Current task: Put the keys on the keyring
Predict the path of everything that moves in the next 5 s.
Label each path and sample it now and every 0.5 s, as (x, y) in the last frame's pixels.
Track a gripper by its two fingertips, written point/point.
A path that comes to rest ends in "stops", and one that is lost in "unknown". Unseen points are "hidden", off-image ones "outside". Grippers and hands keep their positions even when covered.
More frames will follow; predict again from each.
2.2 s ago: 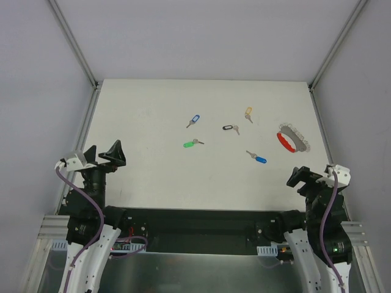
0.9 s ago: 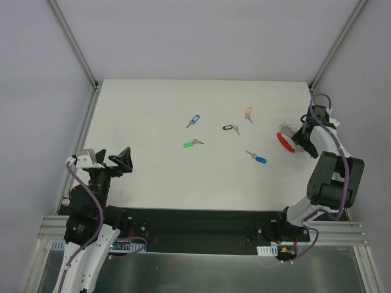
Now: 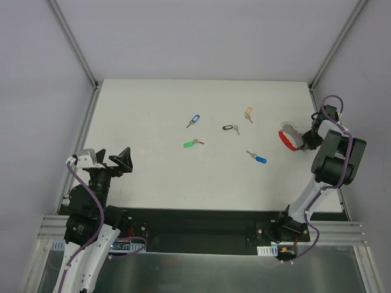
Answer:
metal keyring holder with red handle: (293, 137) (296, 139) (284, 151) (271, 163) (253, 171) (229, 170) (207, 172) (198, 173) stops
key with solid blue tag: (257, 157) (257, 157) (254, 158) (251, 158) (242, 155) (236, 150) stops
robot's left gripper: (104, 149)/(127, 147) (104, 149)/(127, 147) (104, 149)/(127, 147) (105, 149)/(128, 147) (105, 149)/(128, 147) (105, 149)/(128, 147) (105, 149)/(128, 147) (120, 146)/(142, 148) (162, 157)/(178, 165) (184, 172)/(198, 185) (178, 160)/(195, 173)
robot's right gripper: (306, 144)/(309, 147) (307, 151)/(307, 151) (303, 161)/(303, 161) (290, 178)/(290, 178) (264, 183)/(264, 183) (243, 178)/(243, 178) (208, 184)/(211, 184) (200, 176)/(216, 176) (219, 172)/(234, 173) (220, 170)/(233, 170) (212, 184)/(221, 177)

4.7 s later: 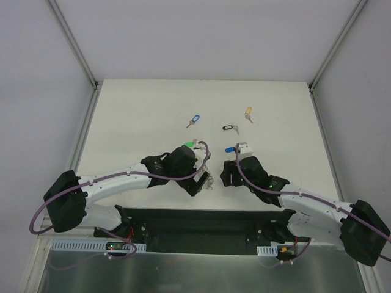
metal keyring holder with red handle: (198, 173) (198, 173) (198, 173) (198, 173) (197, 172) (196, 169) (195, 164) (197, 166) (191, 170) (190, 175) (191, 176)
robot's left gripper: (186, 174)/(200, 189) (159, 150)/(178, 159) (136, 152)/(158, 157) (134, 151)/(156, 157) (134, 152)/(156, 157) (140, 151)/(161, 159) (167, 152)/(181, 168) (182, 144)/(190, 162) (187, 153)/(190, 168) (190, 159)/(191, 166) (190, 160)/(191, 164)
robot's right gripper: (220, 175)/(232, 172) (209, 189)/(215, 181) (208, 189)/(210, 185) (208, 190)/(209, 188) (209, 189)/(209, 189) (204, 175)/(204, 175) (200, 162)/(200, 162) (198, 154)/(198, 154) (195, 160)/(195, 160) stops

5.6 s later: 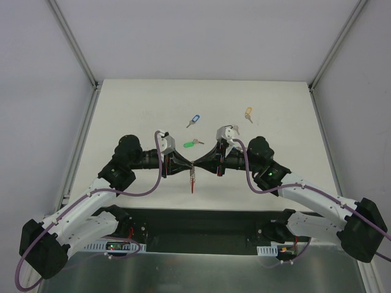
robot's right gripper: (193, 163)/(193, 163) (193, 164)/(193, 164) (195, 166)/(200, 152) (215, 154)/(228, 147) (233, 151)/(241, 148) (232, 148)/(236, 146) (234, 149)/(237, 147) (234, 149)/(236, 147) (235, 149)/(236, 148) (237, 146)/(237, 146) (234, 148)/(234, 148)

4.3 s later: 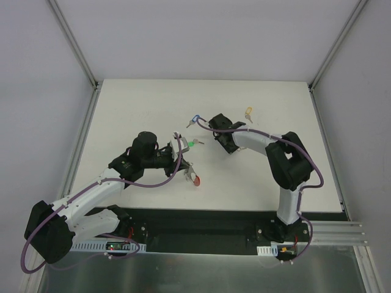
metal keyring holder with red handle: (192, 175) (191, 175) (190, 175) (191, 177) (192, 180) (194, 184) stops
key with solid blue tag: (236, 149) hidden hidden (216, 161) (209, 168) (203, 175) (200, 177) stops
robot's left gripper: (190, 165)/(190, 165) (189, 165)/(189, 165) (188, 164)/(188, 164) (189, 166)/(189, 166) (191, 170)/(191, 170) (193, 174)/(193, 174) stops
robot's right gripper: (236, 148)/(236, 148) (237, 145)/(237, 145) (224, 151)/(224, 151) (214, 162)/(214, 162) (205, 173)/(205, 173) (201, 176)/(201, 176) stops

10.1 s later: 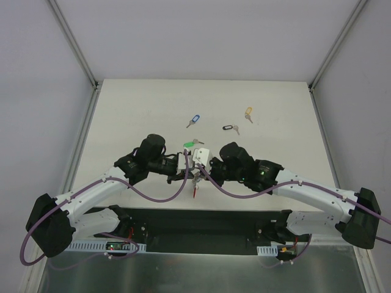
key with solid blue tag: (199, 176) (199, 176) (198, 177) (199, 180) (202, 180) (217, 177) (230, 182) (221, 176) (212, 171) stops
robot's right gripper: (200, 176)/(200, 176) (199, 176)/(199, 176) (197, 178)/(197, 178) (199, 179)/(199, 179) (200, 177)/(200, 177) (216, 175)/(216, 175) (233, 179)/(233, 179) (219, 172)/(219, 172) (216, 170)/(217, 169) (215, 163)/(219, 160) (217, 167)/(220, 165)

